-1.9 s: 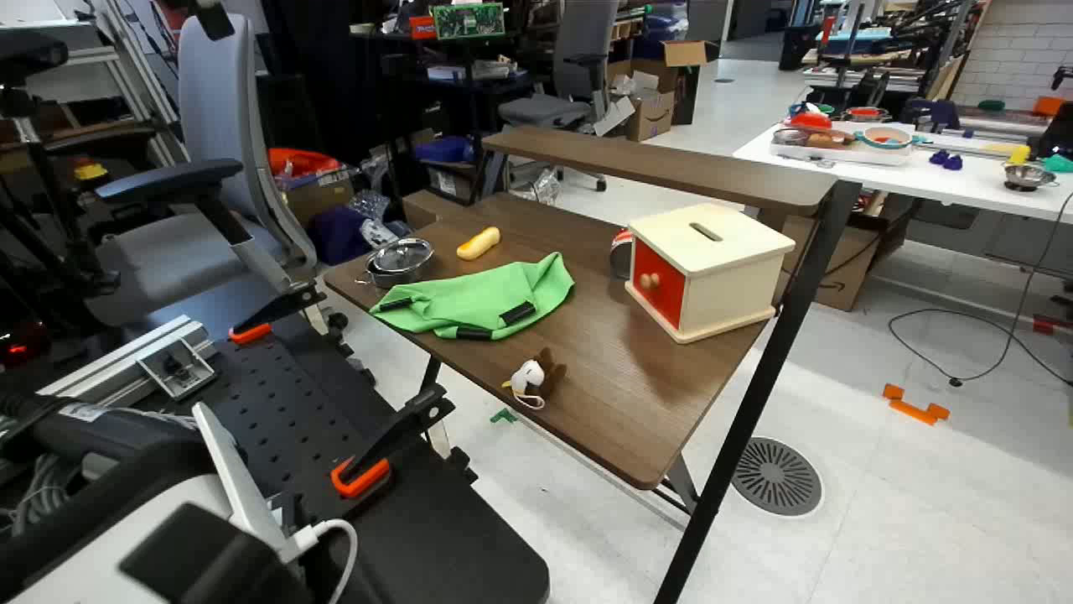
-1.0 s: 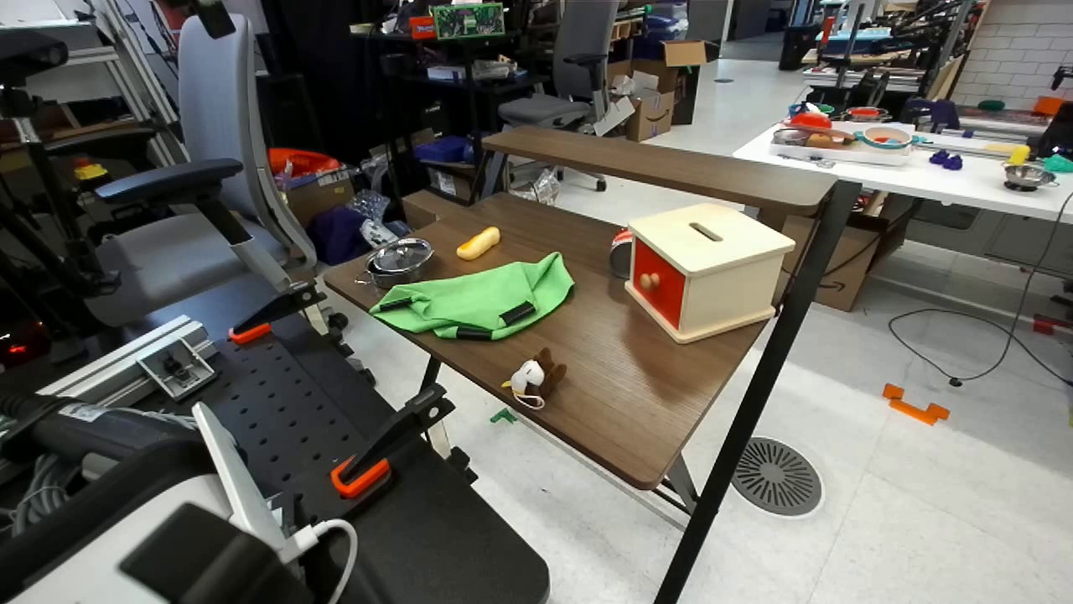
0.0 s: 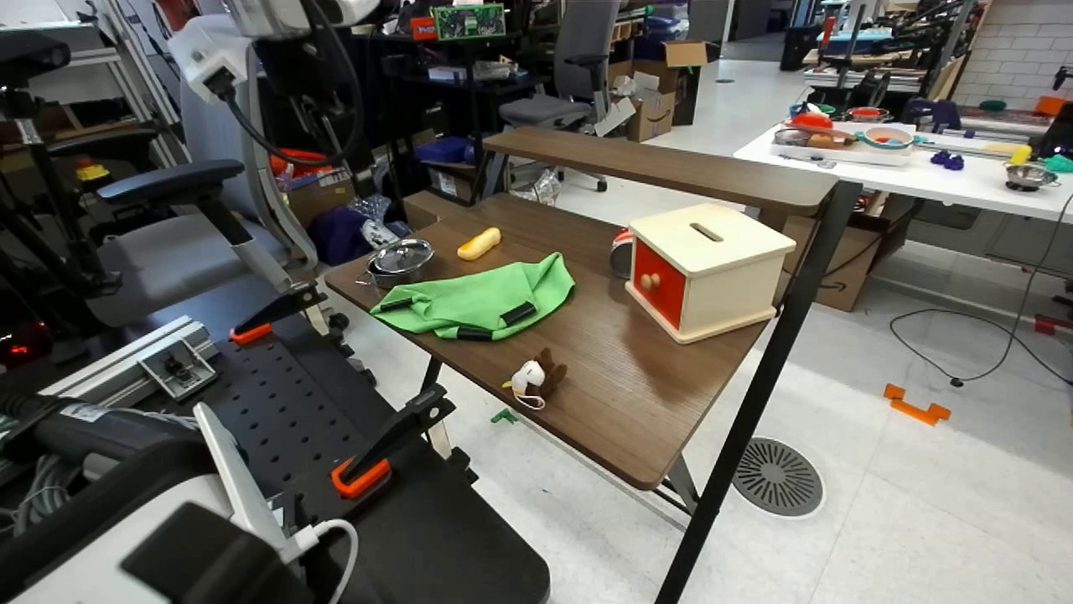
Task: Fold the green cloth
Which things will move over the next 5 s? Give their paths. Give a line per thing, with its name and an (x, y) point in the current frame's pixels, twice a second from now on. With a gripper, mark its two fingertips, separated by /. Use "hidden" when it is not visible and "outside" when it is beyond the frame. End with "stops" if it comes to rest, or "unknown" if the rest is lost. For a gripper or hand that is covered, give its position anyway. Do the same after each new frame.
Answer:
gripper: (368, 192)/(341, 165) (470, 243)/(445, 218) (506, 283)/(479, 260) (515, 308)/(488, 284) (520, 325)/(493, 301) (533, 334)/(511, 315) (524, 329)/(519, 324) (522, 328)/(517, 324) (528, 324)/(505, 309) (524, 319)/(496, 301) (537, 311)/(513, 297)

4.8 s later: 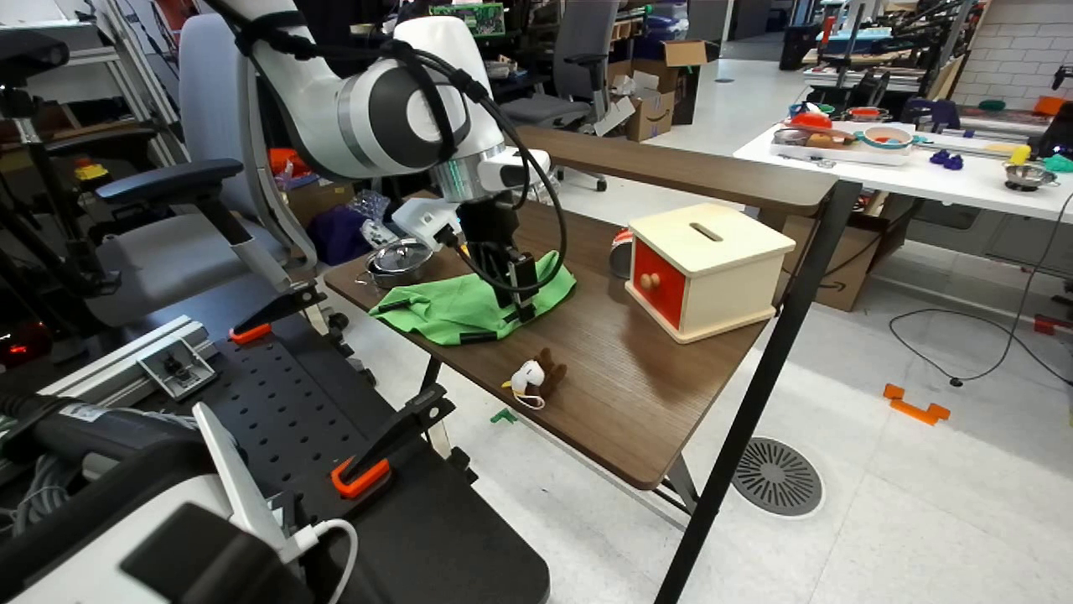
gripper: (527, 318)/(506, 305) (545, 304)/(514, 286) (536, 315)/(511, 301) (528, 312)/(520, 308) (527, 310)/(523, 308) (542, 300)/(519, 290) (544, 306)/(512, 291) (540, 322)/(508, 307) (551, 328)/(518, 312) stops

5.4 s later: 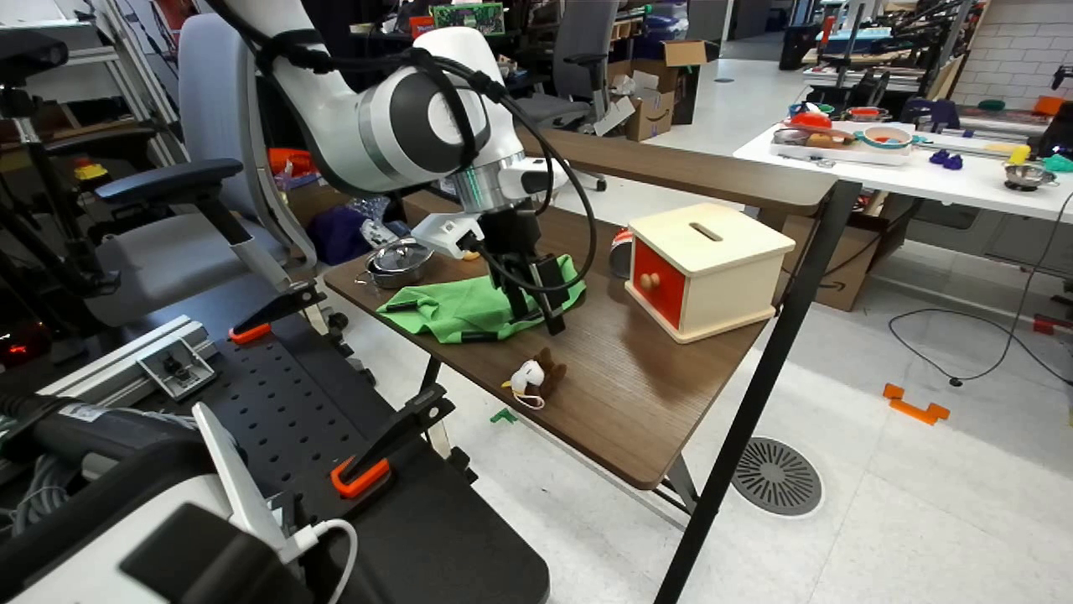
green cloth: (486, 304) (487, 304) (487, 305) (490, 307) (496, 309) (502, 304) (511, 289) (513, 272) (486, 250) (461, 266) (451, 287)
gripper: (557, 330)/(523, 315) (557, 328)/(531, 316) (560, 323)/(528, 309) (556, 326)/(530, 314) (546, 324)/(538, 320) (543, 322)/(542, 321) (550, 293)/(548, 292) (547, 228)/(545, 228) (505, 198)/(504, 198) (447, 232)/(445, 232) (436, 278)/(435, 277)

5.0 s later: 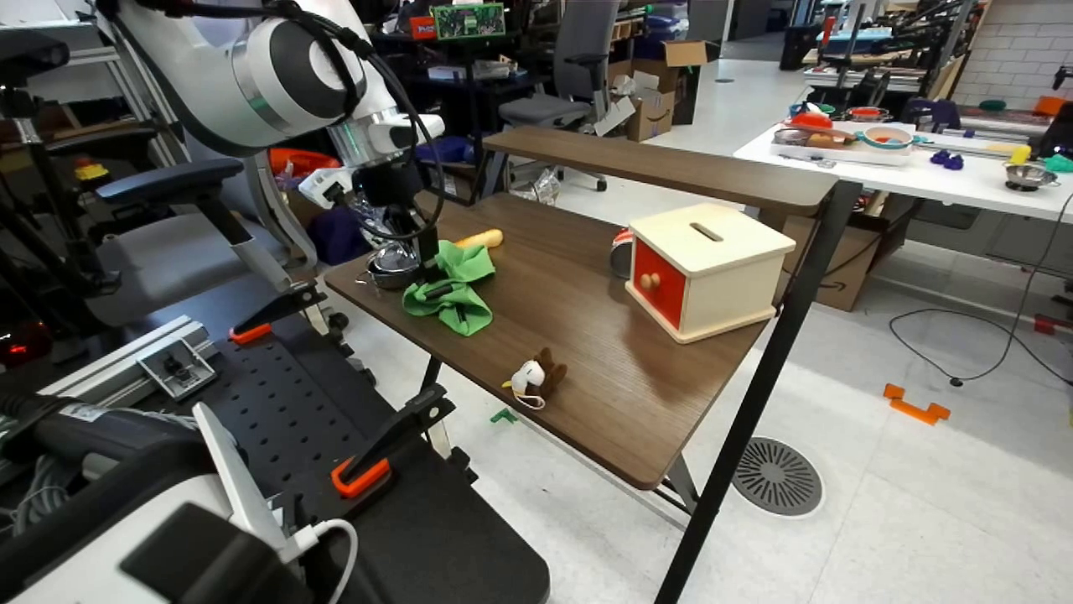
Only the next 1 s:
gripper: (436, 278)/(435, 277) (449, 316)/(444, 311) (468, 300)/(450, 288)

